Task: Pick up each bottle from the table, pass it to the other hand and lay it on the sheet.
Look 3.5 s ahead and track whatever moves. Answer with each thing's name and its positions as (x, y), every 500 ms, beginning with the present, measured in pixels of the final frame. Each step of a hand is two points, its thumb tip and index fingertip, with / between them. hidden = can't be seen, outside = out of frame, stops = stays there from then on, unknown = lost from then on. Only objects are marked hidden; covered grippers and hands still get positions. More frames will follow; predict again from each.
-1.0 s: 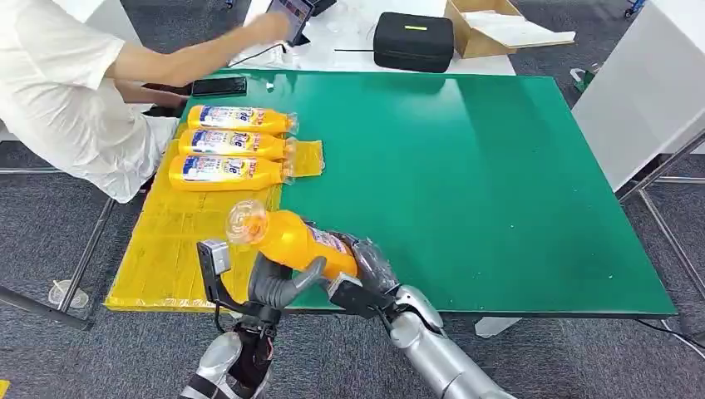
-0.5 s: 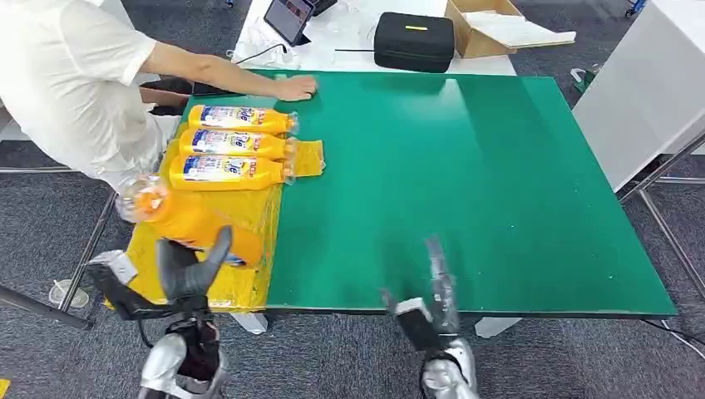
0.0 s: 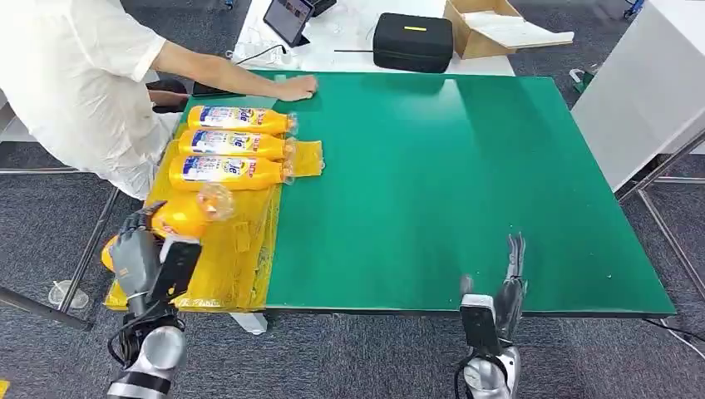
orange detergent bottle: (165, 230) (190, 236) (216, 241) (226, 244) stops
left robot hand: (182, 237)/(163, 203) (208, 244)/(201, 204) (235, 252)/(238, 206) (247, 256)/(253, 203) (254, 262)/(252, 200) (287, 280)/(264, 206) (307, 247)/(263, 191) (305, 254)/(260, 201)
right robot hand: (466, 277)/(512, 235) (464, 272)/(500, 227) (462, 267)/(488, 218) (460, 265)/(482, 216) (458, 266)/(481, 217) (447, 271)/(477, 214) (378, 282)/(443, 214) (371, 289)/(430, 219)
person's right hand: (304, 77)/(316, 80) (303, 78)/(315, 81) (301, 78)/(313, 81) (301, 78)/(313, 82) (304, 57)/(314, 60) (289, 11)/(301, 13) (287, 20)/(300, 20) (289, 22)/(301, 21)

